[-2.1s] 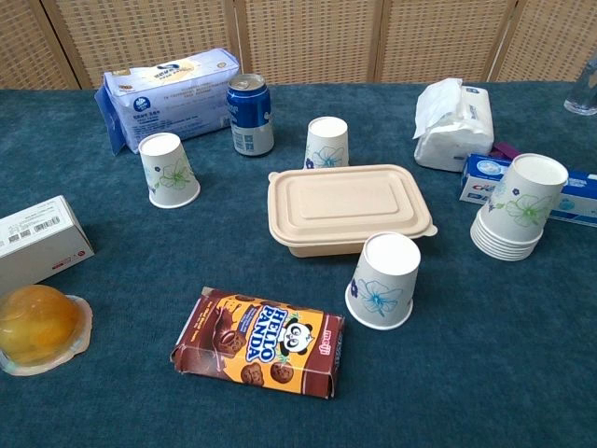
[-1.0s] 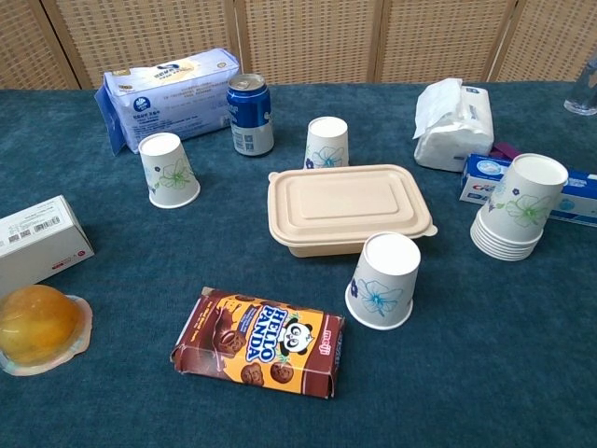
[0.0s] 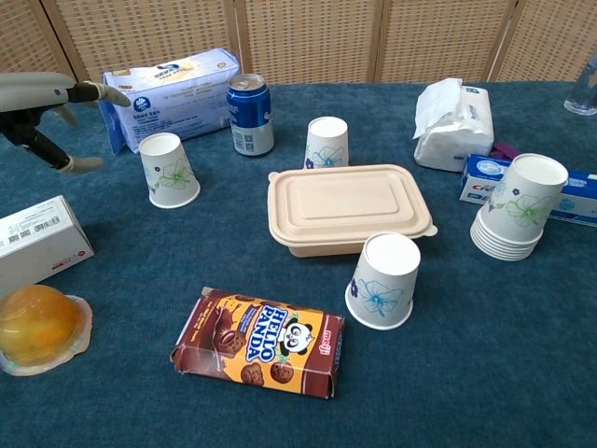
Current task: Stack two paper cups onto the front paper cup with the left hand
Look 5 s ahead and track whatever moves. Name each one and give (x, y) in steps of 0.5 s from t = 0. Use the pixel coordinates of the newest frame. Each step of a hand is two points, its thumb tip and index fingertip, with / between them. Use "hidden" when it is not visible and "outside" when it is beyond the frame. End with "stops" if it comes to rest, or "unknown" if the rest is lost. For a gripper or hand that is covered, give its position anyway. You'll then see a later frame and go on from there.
white paper cup with green flower: (169, 171) (169, 171) (167, 170) (161, 141) (193, 119) (266, 132) (344, 177) (378, 211) (380, 219) (380, 217) (387, 241)
left robot hand: (103, 162)/(130, 104) (162, 169)/(184, 119) (170, 179)/(188, 157) (164, 149)/(184, 129) (193, 129)/(223, 105) (262, 144)/(301, 116) (340, 191)/(380, 164) (377, 227)/(416, 202) (381, 236)/(419, 212) (381, 235)/(419, 210) (382, 243)/(432, 201)

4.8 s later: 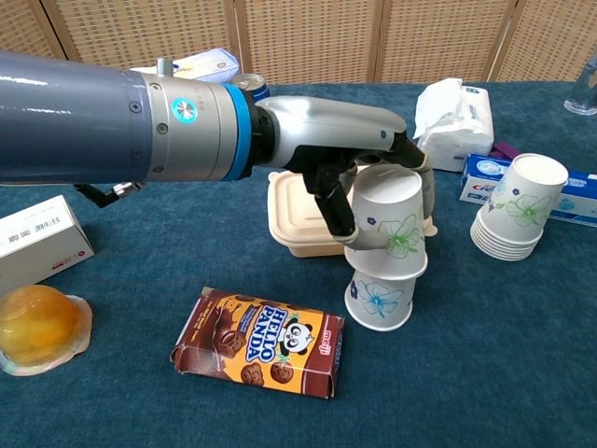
white paper cup with green flower: (387, 223) (386, 269) (386, 274) stops
white paper cup with blue flower: hidden hidden (326, 150) (326, 150) (326, 150) (326, 150) (326, 150) (324, 151) (322, 148) (324, 118) (354, 105)
left robot hand: (389, 241)/(428, 216) (370, 245)/(438, 178) (288, 188)/(343, 126) (269, 153)/(312, 96) (300, 146)/(334, 96) (326, 157)/(356, 110) (327, 157)/(351, 123) (329, 152)/(347, 130) (328, 144)/(342, 125) (325, 108)/(342, 91) (352, 88)/(375, 70)

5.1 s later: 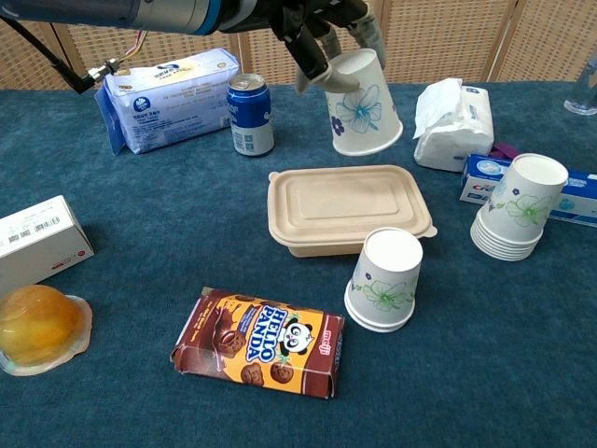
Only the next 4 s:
white paper cup with blue flower: (361, 104) (406, 151) (422, 191) (396, 204) (383, 215) (385, 242) (386, 272) stops
left robot hand: (359, 85)/(383, 67) (405, 130)/(436, 113) (423, 169)/(459, 154) (395, 181)/(432, 168) (385, 196)/(421, 182) (376, 214)/(434, 180) (359, 175)/(419, 118) (271, 147)/(332, 86) (143, 97)/(196, 11)

